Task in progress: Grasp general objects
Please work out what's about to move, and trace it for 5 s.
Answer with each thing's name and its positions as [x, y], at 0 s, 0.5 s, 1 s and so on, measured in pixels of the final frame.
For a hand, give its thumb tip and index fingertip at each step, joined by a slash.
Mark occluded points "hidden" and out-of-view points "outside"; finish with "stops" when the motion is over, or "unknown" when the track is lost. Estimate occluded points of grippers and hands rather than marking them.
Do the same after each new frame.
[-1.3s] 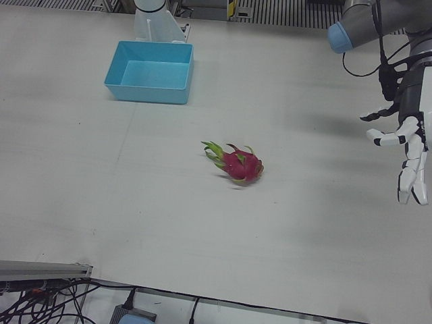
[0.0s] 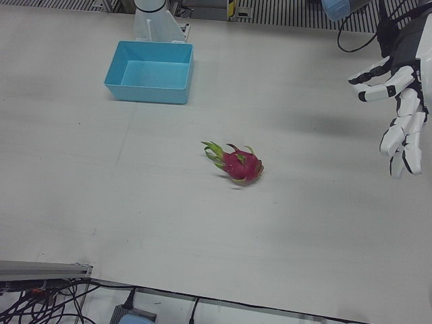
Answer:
white five-fingered robot hand: [350, 81]/[354, 88] [348, 80]/[335, 95] [346, 78]/[316, 103] [311, 101]/[285, 124] [272, 127]/[251, 148] [236, 152]/[220, 170] [235, 157]/[220, 178] [232, 152]/[218, 175] [231, 149]/[217, 174] [232, 151]/[219, 175] [233, 152]/[221, 176]

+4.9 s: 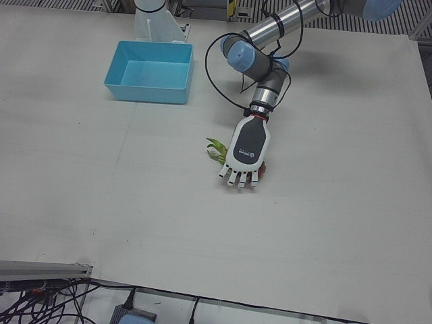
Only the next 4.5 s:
pink dragon fruit: [241, 163] [241, 158] [221, 144] [185, 123] [150, 102] [138, 74] [134, 45] [131, 33] [136, 52] [142, 73]
white five-fingered robot hand: [233, 153]/[221, 176] [233, 152]/[221, 175] [211, 138]/[197, 159] [173, 114]/[155, 134] [135, 91]/[113, 109] [123, 64]/[101, 78] [120, 36]/[99, 44] [119, 24]/[95, 27] [121, 36]/[98, 39] [123, 50]/[102, 53]

